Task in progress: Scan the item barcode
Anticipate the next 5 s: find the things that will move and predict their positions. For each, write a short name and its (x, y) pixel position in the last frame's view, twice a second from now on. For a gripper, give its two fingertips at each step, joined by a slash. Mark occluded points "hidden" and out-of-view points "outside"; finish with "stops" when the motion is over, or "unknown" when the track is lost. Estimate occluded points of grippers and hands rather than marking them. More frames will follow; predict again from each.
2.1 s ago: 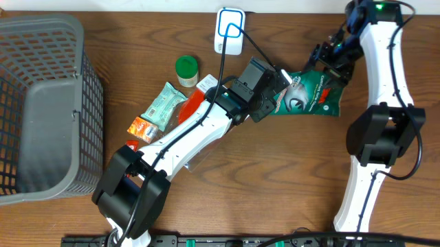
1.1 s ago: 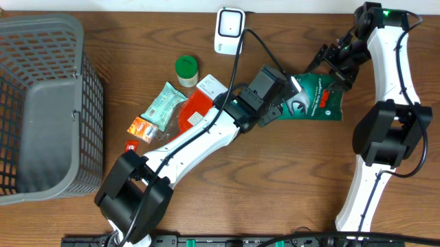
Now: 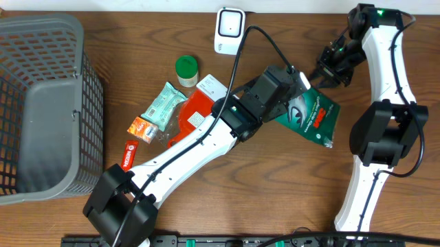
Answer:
green 3M gloves packet: (300, 113) (301, 121) (299, 121) (298, 121) (298, 121) (298, 121) (298, 121) (300, 122) (308, 126) (326, 135) (348, 146)
robot's left gripper: (277, 86)/(278, 87) (280, 80)/(281, 81) (248, 71)/(259, 84) (234, 76)/(251, 90) (239, 94)/(240, 94) (216, 83)/(232, 91) (175, 55)/(202, 63) (161, 58)/(189, 64) stops
robot's right gripper: (307, 81)/(315, 87) (305, 78)/(323, 92) (315, 84)/(336, 99) (320, 102)/(345, 118) (326, 120)/(326, 120) (289, 114)/(289, 114) (252, 107)/(252, 107) (250, 110)/(250, 110) (278, 110)/(278, 110) (312, 107)/(312, 107) (339, 111)/(339, 111)

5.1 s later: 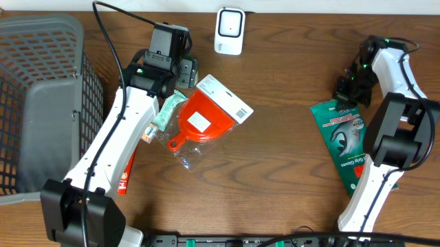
green 3M gloves packet: (351, 148) (351, 148) (351, 148) (351, 148) (362, 142) (377, 136) (377, 136) (378, 136) (390, 135) (419, 136) (420, 136)
robot's right gripper: (337, 108)/(337, 108) (342, 84)/(342, 84) (307, 145)/(307, 145) (312, 159)/(313, 160) (348, 144)/(351, 147) (367, 125)/(367, 125) (350, 128)/(350, 128) (347, 137)/(347, 137) (363, 127)/(364, 128) (403, 139)/(404, 140) (417, 123)/(417, 123)

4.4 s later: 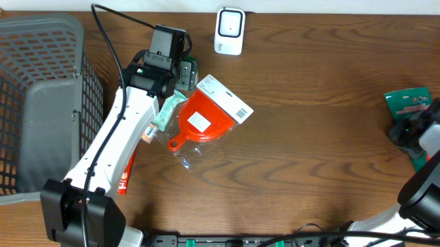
robot's left gripper: (159, 65)/(188, 71) (159, 65)/(188, 71) (159, 66)/(188, 71) (159, 59)/(188, 64) (113, 50)/(151, 52) (101, 64)/(133, 65) (140, 66)/(166, 69) (163, 61)/(189, 63) (175, 56)/(200, 56) (177, 62)/(201, 63) (178, 67)/(199, 67)
robot's right gripper: (401, 139)/(402, 140) (417, 121)/(418, 122) (412, 107)/(412, 107) (355, 92)/(375, 102) (301, 88)/(325, 94) (277, 93)/(304, 96) (278, 94)/(306, 97) stops

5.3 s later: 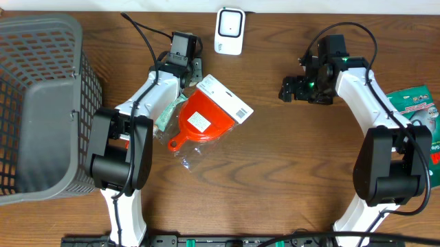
white jar with green lid: (187, 71) (187, 71) (188, 73) (195, 74) (210, 76) (229, 79) (237, 82) (234, 80) (234, 78) (234, 74) (234, 75)
robot's left gripper: (180, 66)/(197, 66) (180, 66)/(198, 67) (180, 67)/(198, 67) (183, 65)/(202, 66) (200, 67)/(218, 71) (225, 71)/(238, 80) (230, 69)/(232, 81) (229, 66)/(229, 81) (229, 65)/(228, 82) (229, 60)/(228, 79) (229, 60)/(228, 79)
robot's right gripper: (280, 96)/(309, 99) (282, 95)/(310, 98) (282, 95)/(311, 98) (283, 93)/(311, 96) (284, 90)/(313, 92) (285, 89)/(314, 91) (292, 87)/(321, 91) stops

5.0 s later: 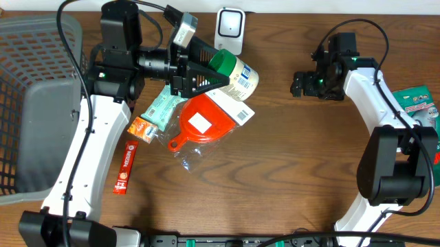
white jar with green lid: (234, 75) (234, 71) (230, 60) (226, 58) (227, 53) (227, 48) (226, 43) (225, 42) (224, 44) (225, 49) (224, 55)
robot's left gripper: (229, 60)/(228, 79) (228, 56)/(229, 75) (222, 45)/(229, 62) (218, 48)/(228, 58) (216, 45)/(227, 48) (214, 46)/(225, 43) (215, 41)/(226, 35) (215, 44)/(222, 29) (216, 45)/(222, 28) (218, 53)/(223, 34) (215, 62)/(221, 42)
robot's right gripper: (292, 89)/(321, 93) (292, 89)/(321, 93) (292, 89)/(321, 93) (291, 89)/(320, 93) (288, 87)/(316, 92) (268, 74)/(286, 79) (272, 45)/(274, 59) (270, 45)/(275, 57) (249, 68)/(268, 61) (245, 67)/(266, 55) (245, 63)/(265, 47)

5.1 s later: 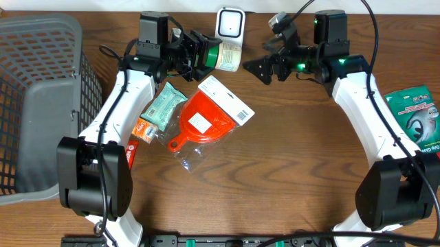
white jar with green lid: (223, 56) (228, 49) (233, 50) (234, 50) (234, 49) (234, 46) (235, 45) stops
robot's left gripper: (215, 62)/(221, 42) (222, 56)/(226, 35) (226, 57)/(231, 37) (227, 58)/(231, 37) (227, 57)/(231, 37) (227, 51)/(231, 31) stops
robot's right gripper: (244, 65)/(262, 47) (240, 69)/(253, 47) (240, 68)/(253, 48) (239, 65)/(252, 43) (238, 66)/(249, 43) (236, 70)/(236, 45) (241, 68)/(237, 44) (239, 63)/(237, 43) (239, 63)/(237, 41) (238, 59)/(237, 42) (238, 57)/(236, 39)

